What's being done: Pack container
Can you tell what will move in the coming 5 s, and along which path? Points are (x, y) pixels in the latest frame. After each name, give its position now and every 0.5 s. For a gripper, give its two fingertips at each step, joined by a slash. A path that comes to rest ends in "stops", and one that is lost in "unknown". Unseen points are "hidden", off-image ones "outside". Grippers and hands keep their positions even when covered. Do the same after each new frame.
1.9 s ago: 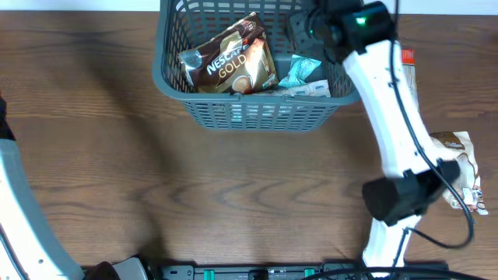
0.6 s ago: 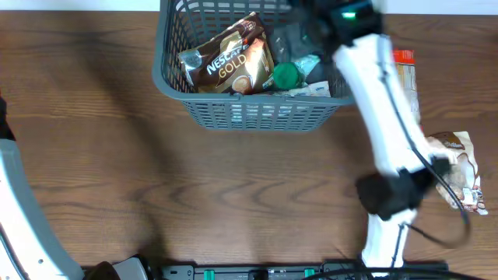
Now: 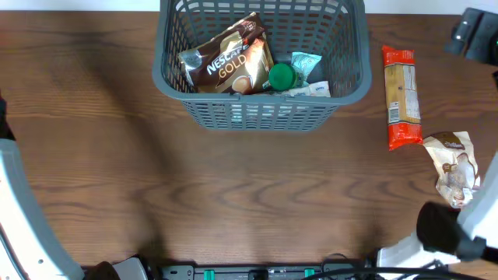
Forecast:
orange-ended spaghetti packet: (402, 97) (402, 97) (402, 97) (402, 97) (402, 97) (402, 97) (402, 95) (389, 80) (365, 52) (340, 25) (297, 31)
right gripper: (447, 49)/(461, 22) (417, 64)/(436, 48) (384, 90)/(420, 86) (379, 93)/(420, 91) (380, 92)/(421, 91) (379, 96)/(422, 95) (387, 98)/(416, 96) (381, 84)/(399, 79) (357, 57)/(374, 50) (334, 31)/(349, 21) (296, 41)/(308, 28)

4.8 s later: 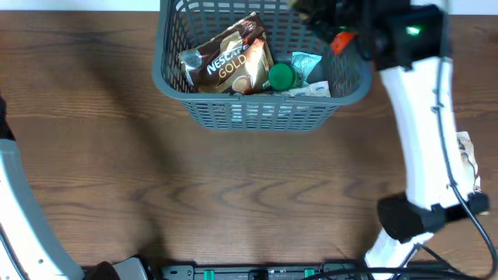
orange-ended spaghetti packet: (314, 17) (273, 52) (270, 76) (271, 81) stops
right gripper: (308, 25)/(322, 13) (277, 64)/(288, 50) (260, 73)/(259, 29) (320, 49)/(318, 14) (421, 75)/(430, 46) (447, 110)/(455, 76) (452, 144)/(455, 103) (457, 178)/(455, 129) (452, 178)/(460, 130) (446, 168)/(464, 126) (445, 155)/(464, 128)

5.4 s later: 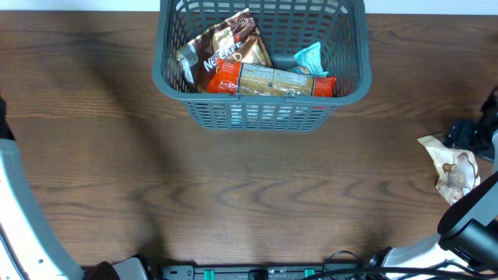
cream and brown pouch: (456, 170) (456, 170) (456, 170) (458, 169) (459, 168) (455, 168) (442, 165) (430, 127) (402, 38) (320, 19) (283, 48)
right gripper: (444, 144)/(465, 129) (440, 159)/(470, 154) (430, 170)/(463, 165) (432, 164)/(463, 168) (432, 160)/(463, 171) (431, 161)/(460, 169) (434, 162)/(446, 166) (422, 123)/(433, 129) (401, 36)/(410, 35) (314, 22)/(324, 16) (277, 54)/(284, 43)

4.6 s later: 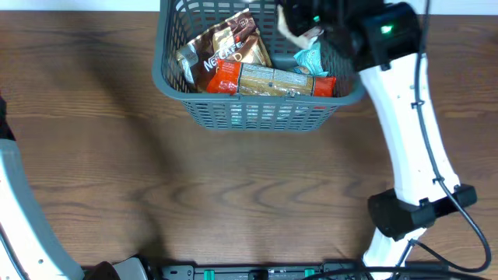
cream and brown pouch: (299, 23) (279, 54) (274, 58) (275, 67) stops
right gripper: (291, 28)/(300, 21) (273, 61)/(280, 49) (267, 67)/(268, 17) (340, 47)/(333, 6) (394, 47)/(387, 2) (396, 77)/(386, 28) (395, 99)/(381, 52) (465, 111)/(496, 109) (432, 166)/(496, 152) (380, 147)/(447, 131) (349, 139)/(415, 124)

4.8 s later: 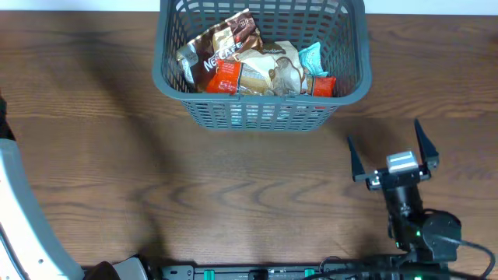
left gripper: outside outside outside outside outside outside outside outside outside (11, 82)/(86, 68) (65, 144)/(122, 133)
right gripper: (349, 136)/(416, 119) (349, 143)/(413, 131) (350, 149)/(410, 144) (356, 149)/(412, 151) (363, 149)/(415, 158) stops

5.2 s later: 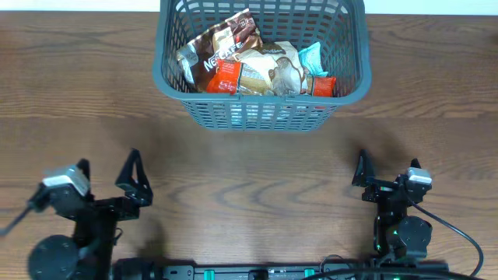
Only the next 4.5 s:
left gripper: (83, 159)/(135, 149) (108, 168)/(153, 159) (111, 160)/(158, 155) (111, 154)/(161, 154) (114, 153)/(163, 154) stops

